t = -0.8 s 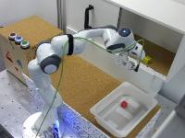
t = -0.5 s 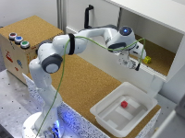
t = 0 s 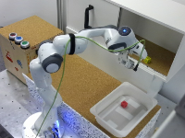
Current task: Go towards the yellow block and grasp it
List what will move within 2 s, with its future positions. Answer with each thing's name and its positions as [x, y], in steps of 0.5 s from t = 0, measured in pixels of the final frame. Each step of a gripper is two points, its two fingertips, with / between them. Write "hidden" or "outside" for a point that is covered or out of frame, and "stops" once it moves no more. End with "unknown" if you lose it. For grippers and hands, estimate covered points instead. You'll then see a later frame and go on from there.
gripper: [140, 57]/[131, 52] [144, 57]/[136, 51] [148, 57]/[141, 50] [149, 58]/[141, 52] [149, 60]/[143, 54]

